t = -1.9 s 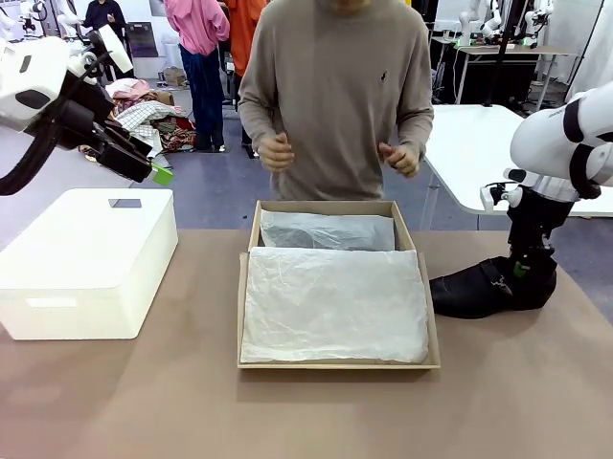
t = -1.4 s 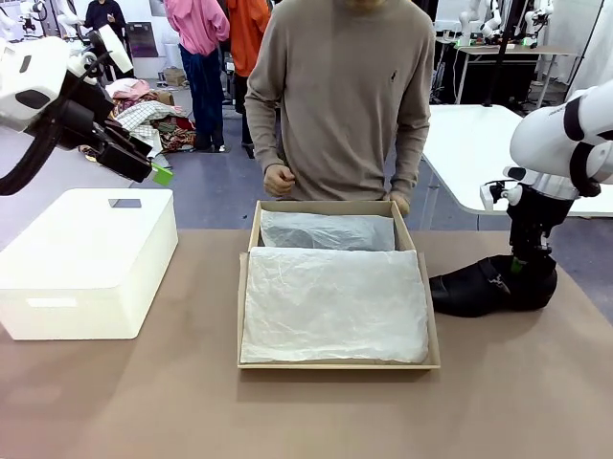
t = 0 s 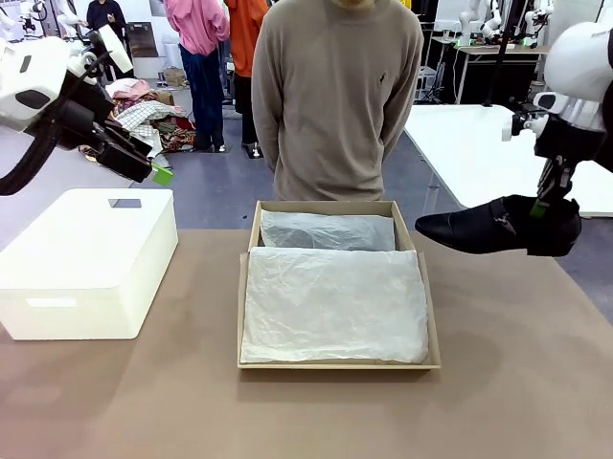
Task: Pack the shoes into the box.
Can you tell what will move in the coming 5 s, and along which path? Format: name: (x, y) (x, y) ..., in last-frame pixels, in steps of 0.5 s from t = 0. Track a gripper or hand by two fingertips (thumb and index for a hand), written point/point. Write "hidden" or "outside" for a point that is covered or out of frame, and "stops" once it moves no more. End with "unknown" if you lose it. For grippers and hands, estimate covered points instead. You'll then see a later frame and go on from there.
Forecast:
black leather shoe: (504, 226) (497, 216) (489, 206) (467, 196) (445, 186) (434, 187) (419, 189) (399, 190) (380, 192) (372, 194) (371, 196)
robot's right gripper: (534, 213)/(534, 214) (523, 195)/(522, 196) (523, 199)/(522, 199) (503, 191)/(502, 192) (476, 181)/(474, 181) (459, 187)/(457, 187) (461, 188)/(459, 188) (444, 186)/(442, 186) (404, 188)/(402, 187) (392, 197)/(390, 196) (392, 198)/(390, 197)

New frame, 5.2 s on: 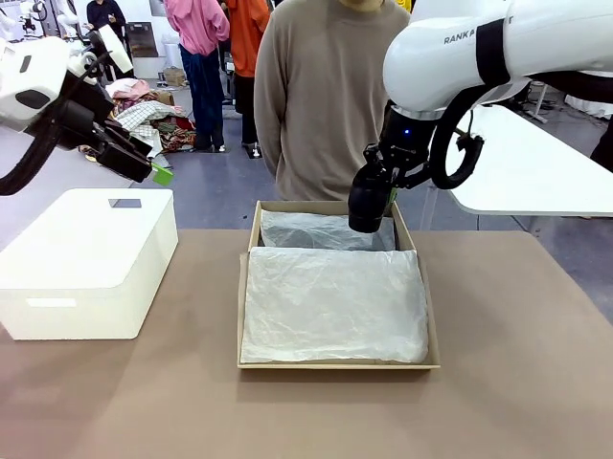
black leather shoe: (371, 197) (360, 199) (352, 202) (350, 205) (346, 213) (339, 218) (333, 222) (327, 231) (327, 233) (328, 248) (329, 252)
robot's right gripper: (390, 199)/(388, 198) (362, 204)/(360, 203) (346, 207)/(345, 206) (347, 209)/(346, 208) (332, 219)/(331, 218) (318, 223)/(318, 221) (308, 225)/(308, 223) (304, 236)/(304, 235) (307, 238)/(307, 237) (304, 244)/(303, 235) (303, 231)/(302, 208)

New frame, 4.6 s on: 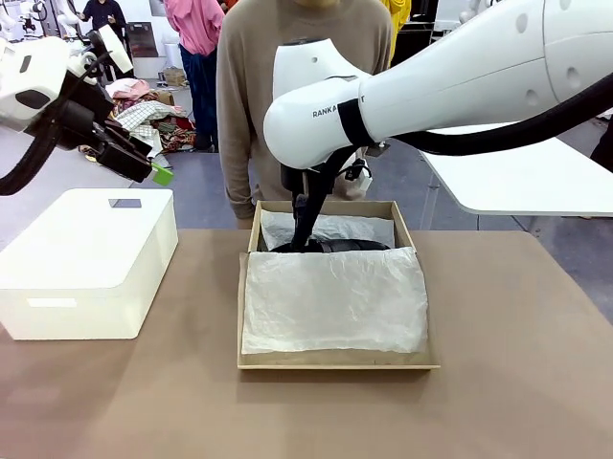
hand on the left: (255, 226)/(250, 241) (255, 226)/(250, 241) (256, 223)/(251, 238) (257, 219)/(252, 235) (259, 214)/(254, 231) (259, 214)/(254, 231) (258, 215)/(253, 231) (257, 217)/(252, 232) (257, 218)/(252, 232) (274, 216)/(267, 231) (291, 214)/(283, 229)
hand on the right: outside outside outside outside (310, 168)/(307, 183) (290, 243)/(284, 251) (286, 239)/(283, 249) (285, 243)/(280, 252) (284, 247)/(278, 256) (288, 246)/(280, 255) (291, 245)/(283, 254)
robot's right gripper: (303, 244)/(303, 232) (303, 230)/(302, 204) (304, 231)/(303, 203) (304, 229)/(302, 201) (351, 201)/(325, 176) (415, 191)/(364, 184) (422, 192)/(370, 190) (421, 191)/(370, 189) (444, 171)/(398, 177) (465, 158)/(440, 173) (468, 163)/(454, 181)

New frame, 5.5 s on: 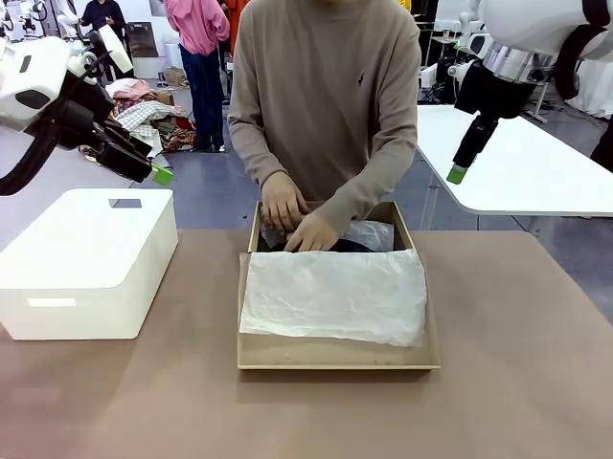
white tissue paper sheet: (334, 296) (331, 272) (329, 248) (328, 217) (330, 232) stops
hand on the left: (308, 211)/(298, 228) (288, 192)/(281, 206) (268, 172)/(264, 185) (303, 180)/(294, 189) (308, 186)/(302, 199) (302, 200)/(293, 216) (291, 202)/(284, 218) (281, 204)/(275, 219) (271, 206)/(265, 221) outside outside
hand on the right: (294, 244)/(285, 253) (308, 229)/(306, 241) (321, 215)/(327, 228) (323, 186)/(323, 195) (318, 185)/(320, 213) (326, 184)/(347, 216) (346, 190)/(362, 216) (366, 196)/(377, 217) (387, 202)/(392, 217) outside outside
robot's right gripper: (468, 162)/(453, 181) (474, 159)/(471, 178) (476, 173)/(494, 194) (479, 187)/(488, 196) (482, 186)/(482, 187) (482, 185)/(482, 185) (480, 190)/(480, 190) (473, 213)/(474, 214) (460, 231)/(461, 231) (460, 231)/(461, 231) (459, 238)/(459, 238)

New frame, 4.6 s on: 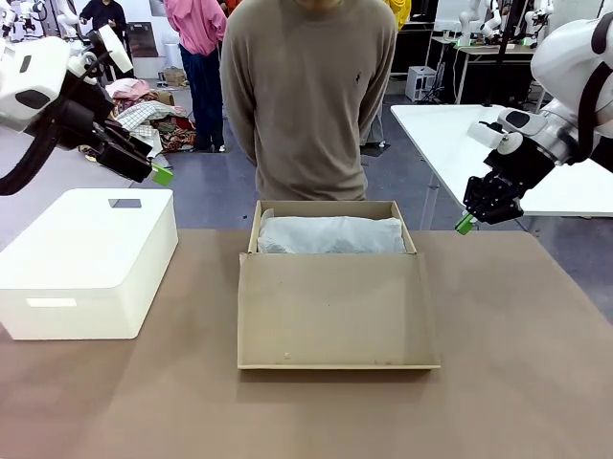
cardboard shoebox lid: (336, 312) (336, 312) (336, 312) (336, 312) (336, 312) (336, 312) (336, 312) (337, 308) (339, 297) (339, 278) (335, 226)
robot's right gripper: (460, 231)/(461, 231) (458, 241)/(459, 242) (452, 264)/(452, 264) (446, 283)/(446, 284) (442, 296)/(442, 296) (437, 303)/(438, 303) (426, 302)/(426, 303) (419, 301)/(419, 301) (413, 295)/(413, 295) (414, 275)/(414, 275) (413, 247)/(413, 247)

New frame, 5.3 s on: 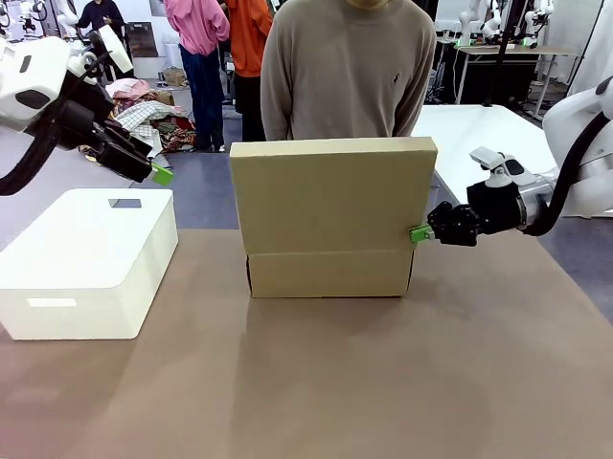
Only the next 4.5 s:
cardboard shoebox lid: (332, 194) (331, 214) (330, 226) stops
robot's left gripper: (168, 180)/(150, 153) (168, 180)/(150, 153) (168, 180)/(150, 153) (168, 180)/(150, 153) (168, 180)/(150, 153) (168, 180)/(150, 153) (168, 180)/(150, 153) (168, 180)/(150, 153) (168, 180)/(150, 153) (191, 167)/(178, 152)
robot's right gripper: (412, 236)/(412, 236) (409, 226)/(409, 226) (403, 218)/(403, 219) (403, 220)/(403, 220) (405, 218)/(405, 218) (417, 203)/(417, 206) (437, 204)/(433, 215) (450, 194)/(443, 211) stops

